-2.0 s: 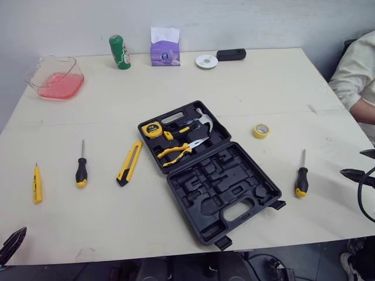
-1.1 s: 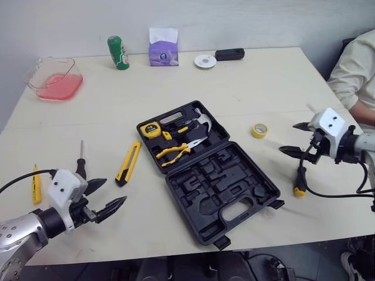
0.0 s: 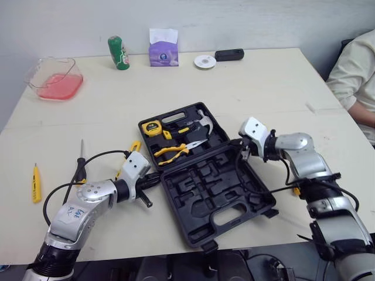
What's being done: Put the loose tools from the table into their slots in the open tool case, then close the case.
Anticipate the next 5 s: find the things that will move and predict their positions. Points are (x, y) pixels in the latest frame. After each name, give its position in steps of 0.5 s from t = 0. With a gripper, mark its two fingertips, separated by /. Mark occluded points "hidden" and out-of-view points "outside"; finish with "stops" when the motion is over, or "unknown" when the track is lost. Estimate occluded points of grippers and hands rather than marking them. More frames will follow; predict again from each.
black plastic tool case: (204, 176) (203, 185) (202, 186) (203, 187) (200, 188) (200, 188) (201, 188) (201, 188) (201, 188) (202, 188) (205, 187)
black and yellow flathead screwdriver: (81, 168) (81, 168) (81, 168) (80, 169) (77, 171) (77, 170) (77, 167) (116, 163) (182, 166) (186, 182) (187, 182)
left gripper: (161, 174)/(162, 178) (157, 172)/(158, 174) (129, 176)/(132, 179) (34, 197)/(48, 200) (15, 202)/(39, 201) (46, 184)/(74, 180) (67, 176)/(85, 174) (115, 166)/(122, 168) (182, 163)/(184, 168) (182, 180)/(178, 186) (184, 179)/(181, 185)
right gripper: (230, 141)/(229, 144) (236, 167)/(236, 170) (257, 167)/(255, 172) (332, 159)/(318, 171) (331, 140)/(313, 158) (250, 126)/(245, 156) (197, 126)/(198, 163) (204, 138)/(200, 173) (234, 159)/(224, 192) (244, 170)/(239, 202) (247, 172)/(239, 202)

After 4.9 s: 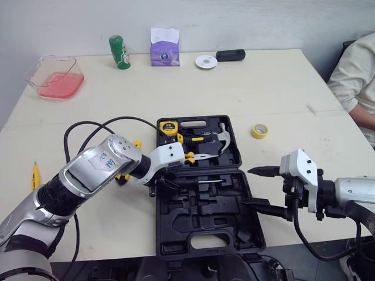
black and yellow flathead screwdriver: (187, 182) (186, 183) (186, 183) (186, 185) (183, 186) (183, 185) (183, 184) (184, 184) (180, 185) stops
black and yellow Phillips screwdriver: (302, 177) (301, 177) (300, 177) (298, 180) (294, 180) (296, 179) (296, 179) (298, 179) (294, 176) (294, 175) (247, 169)
yellow voltage tester pen: (36, 183) (36, 183) (37, 183) (40, 185) (37, 188) (37, 187) (37, 187) hidden (30, 190) (32, 190) hidden
yellow tape roll: (260, 131) (260, 131) (259, 132) (257, 135) (253, 136) (255, 135) (255, 135) (257, 134) (253, 133) stops
left gripper: (183, 180)/(179, 187) (187, 175)/(187, 179) (191, 180)/(191, 183) (193, 183)/(193, 186) (189, 182)/(188, 185) (41, 212)/(63, 210) (25, 195)/(50, 197) (129, 148)/(143, 171) (197, 144)/(199, 182) (212, 142)/(210, 179) (176, 165)/(176, 199)
right gripper: (247, 171)/(240, 201) (244, 173)/(237, 205) (243, 172)/(236, 204) (243, 173)/(237, 205) (247, 169)/(239, 199) (338, 174)/(317, 192) (346, 164)/(324, 179) (312, 164)/(284, 171) (303, 176)/(276, 180) (300, 181)/(287, 184) (257, 173)/(251, 181)

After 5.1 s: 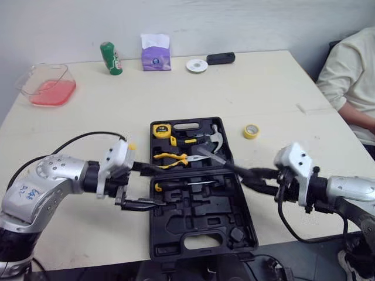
black and yellow Phillips screwdriver: (236, 168) (218, 187) (214, 193) (214, 192) (214, 192) (213, 192) (215, 193) (214, 192) (212, 191) stops
left gripper: (167, 172)/(167, 204) (160, 179)/(160, 213) (162, 178)/(162, 211) (170, 177)/(169, 211) (168, 175)/(169, 208) (165, 173)/(168, 205) (97, 183)/(111, 199) (0, 222)/(6, 228) (1, 206)/(17, 208) (7, 196)/(35, 194) (20, 195)/(38, 192)
right gripper: (246, 171)/(241, 181) (220, 185)/(212, 193) (215, 188)/(207, 196) (206, 177)/(208, 197) (205, 178)/(208, 194) (206, 182)/(206, 190) (262, 159)/(257, 165) (331, 145)/(313, 160) (303, 134)/(289, 153) (203, 134)/(206, 172) (183, 133)/(191, 172)

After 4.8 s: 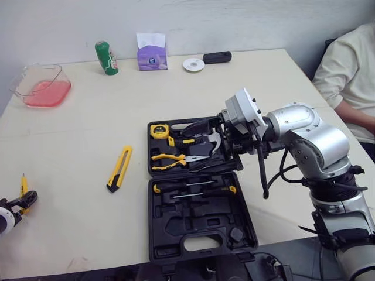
black plastic tool case: (197, 190) (197, 190) (199, 190) (200, 189) (202, 189) stops
black and yellow Phillips screwdriver: (211, 192) (211, 192) (213, 192) (215, 192) (217, 192) stops
yellow voltage tester pen: (24, 195) (36, 186) (98, 191) (160, 197) (186, 200) (188, 201) (188, 202) stops
yellow utility knife: (120, 169) (120, 169) (122, 167) (124, 166) (126, 165) stops
left gripper: (12, 197)/(36, 193) (32, 191)/(42, 192) (93, 193)/(98, 197) (154, 195)/(155, 203) (179, 196)/(179, 205) (180, 198)/(180, 207) (180, 199)/(180, 208) (183, 197)/(181, 211) (192, 193)/(190, 207) (191, 197)/(190, 203) (188, 200)/(187, 203)
right gripper: (180, 132)/(189, 171) (187, 134)/(195, 173) (207, 157)/(212, 195) (227, 180)/(230, 217) (236, 189)/(237, 225) (236, 191)/(238, 227) (236, 192)/(237, 228) (237, 192)/(239, 228) (238, 191)/(239, 226) (236, 190)/(237, 224) (236, 189)/(236, 223)

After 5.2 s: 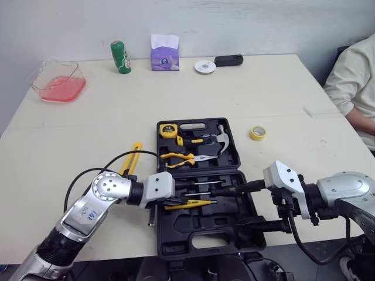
yellow voltage tester pen: (189, 204) (190, 206) (189, 207) stops
yellow utility knife: (129, 164) (133, 167) (131, 168) (125, 169) (126, 168) (127, 167) (125, 167) (124, 166) (123, 166) (125, 163) (166, 159)
left gripper: (189, 200)/(187, 204) (190, 201)/(189, 205) (189, 202)/(187, 206) (184, 205)/(182, 209) (188, 208)/(187, 213) (192, 206)/(191, 210) (178, 186)/(182, 192) (136, 180)/(152, 186) (107, 174)/(130, 179) (117, 167)/(129, 170) (151, 160)/(158, 174)
right gripper: (236, 190)/(236, 223) (236, 190)/(236, 224) (237, 192)/(237, 226) (237, 190)/(236, 224) (236, 191)/(236, 224) (236, 189)/(235, 222) (233, 178)/(231, 212) (223, 164)/(221, 197) (214, 155)/(214, 188) (218, 156)/(213, 190) (223, 162)/(223, 198)

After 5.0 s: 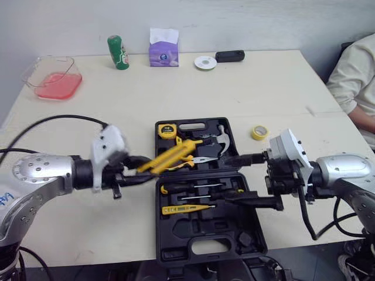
yellow utility knife: (166, 159) (201, 212) (206, 224) (204, 224) (204, 224) stops
yellow tape roll: (260, 133) (257, 132) (257, 132) (258, 132) (257, 133) (256, 133) (253, 131) (252, 130) (250, 148) (247, 177) (243, 207)
left gripper: (151, 160)/(158, 174) (190, 206)/(191, 223) (201, 215)/(199, 232) (211, 219)/(210, 227) (204, 218)/(202, 226) (187, 182)/(187, 207) (147, 157)/(155, 184) (157, 131)/(167, 161) (180, 135)/(186, 169) (188, 159)/(188, 197) (196, 184)/(190, 225)
right gripper: (223, 162)/(223, 198) (241, 195)/(241, 233) (248, 197)/(248, 234) (246, 196)/(247, 234) (248, 194)/(247, 231) (266, 173)/(259, 201) (284, 143)/(275, 169) (270, 128)/(264, 151) (254, 144)/(250, 164) (251, 175)/(247, 192) (248, 206)/(244, 221)

